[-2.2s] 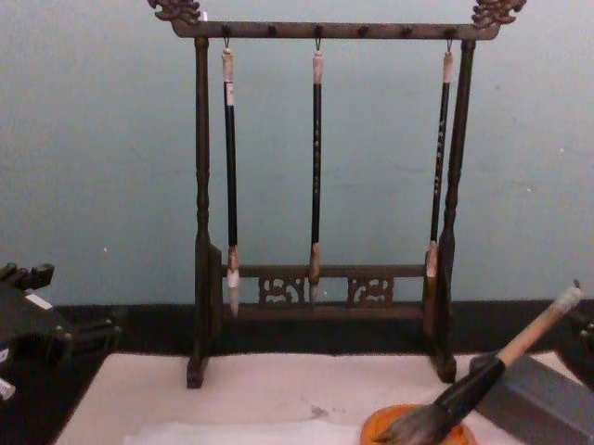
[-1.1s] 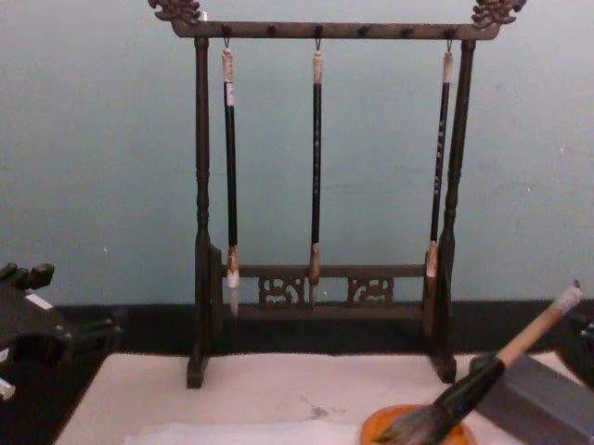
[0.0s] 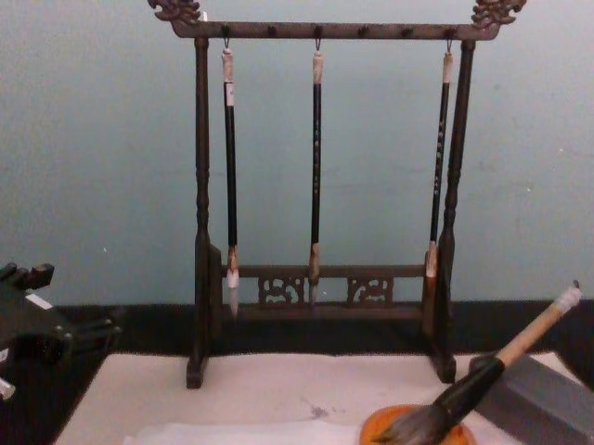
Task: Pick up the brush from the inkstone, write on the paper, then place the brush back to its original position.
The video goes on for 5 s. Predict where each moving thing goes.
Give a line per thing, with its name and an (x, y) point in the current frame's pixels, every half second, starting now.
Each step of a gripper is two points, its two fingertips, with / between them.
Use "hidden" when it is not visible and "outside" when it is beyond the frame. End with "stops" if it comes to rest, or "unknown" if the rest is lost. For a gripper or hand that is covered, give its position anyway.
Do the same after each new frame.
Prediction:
large calligraphy brush with wooden handle: (477, 380) (477, 380) (477, 380) (477, 380) (477, 380) (477, 380) (477, 380) (477, 380) (475, 371) (472, 349) (468, 326)
robot's right gripper: outside outside outside (540, 270)/(571, 325) (534, 274)/(565, 327) (535, 277)/(561, 323) (543, 291)/(555, 310) (547, 296)/(553, 306) (547, 296)/(553, 306) (547, 296)/(553, 306) (535, 238)/(540, 248)

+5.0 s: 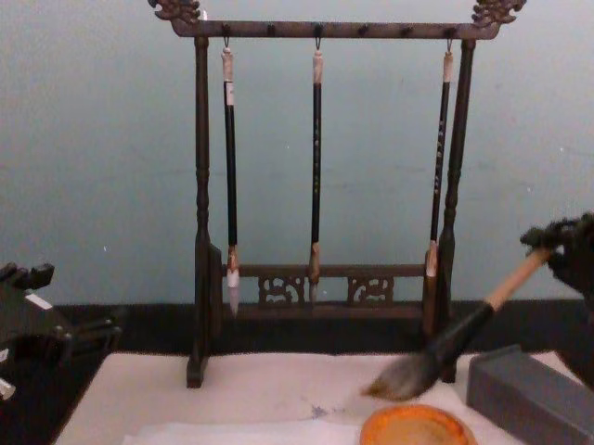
large calligraphy brush with wooden handle: (468, 326) (456, 272) (440, 224) (415, 211) (416, 213) (416, 213) (363, 210) (287, 220) (272, 281) (280, 320) (294, 339)
robot's right gripper: (535, 238)/(540, 248) (519, 144)/(524, 154) (457, 84)/(465, 89) (386, 76)/(396, 73) (395, 79)/(406, 77) (395, 79)/(405, 77) (376, 59)/(386, 58) (260, 57)/(272, 56) (245, 123)/(257, 121) (259, 165)/(270, 164) (267, 192)/(278, 190)

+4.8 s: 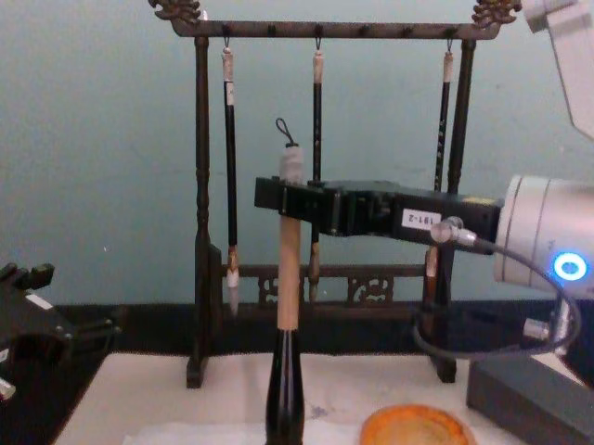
large calligraphy brush with wooden handle: (287, 337) (306, 341) (325, 344) (335, 347) (306, 346) (278, 345) (274, 350) (305, 356) (331, 350) (322, 343) (365, 224)
robot's right gripper: (264, 184)/(275, 182) (272, 199)/(284, 197) (294, 215)/(305, 213) (326, 200)/(337, 198) (313, 166)/(324, 165) (220, 154)/(232, 150) (220, 203)/(231, 197) (268, 217)/(278, 211) (296, 209)/(306, 203) (286, 201)/(296, 196) (344, 70)/(355, 67)

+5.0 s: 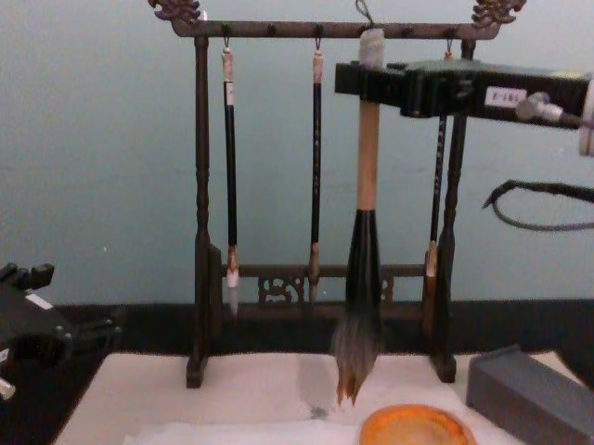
large calligraphy brush with wooden handle: (365, 224) (367, 222) (367, 222) (364, 203) (423, 173) (511, 242) (523, 310) (509, 349) (495, 365) (490, 370) (485, 375)
robot's right gripper: (344, 70)/(355, 67) (345, 67)/(356, 64) (345, 68)/(356, 66) (345, 67)/(356, 65) outside/(507, 11) outside outside (589, 261)/(592, 274) (558, 276)/(563, 288) (552, 282)/(557, 294) (555, 289)/(560, 300)

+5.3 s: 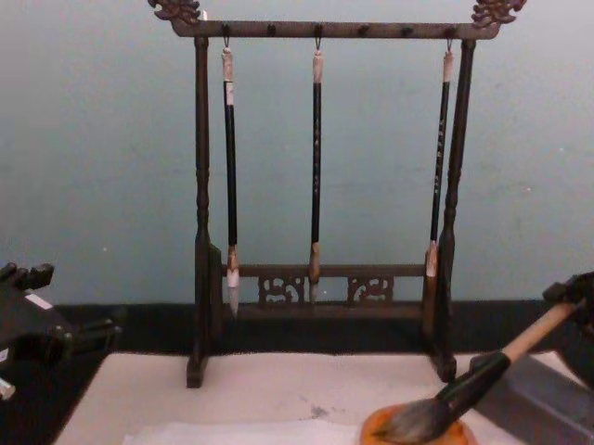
robot's right gripper: (558, 293)/(563, 304) (558, 293)/(564, 305) (551, 282)/(565, 313) (545, 268)/(573, 327) (545, 267)/(574, 328) (545, 267)/(574, 328) (588, 253)/outside (585, 194)/outside (525, 271)/outside (518, 316)/outside (521, 315)/outside

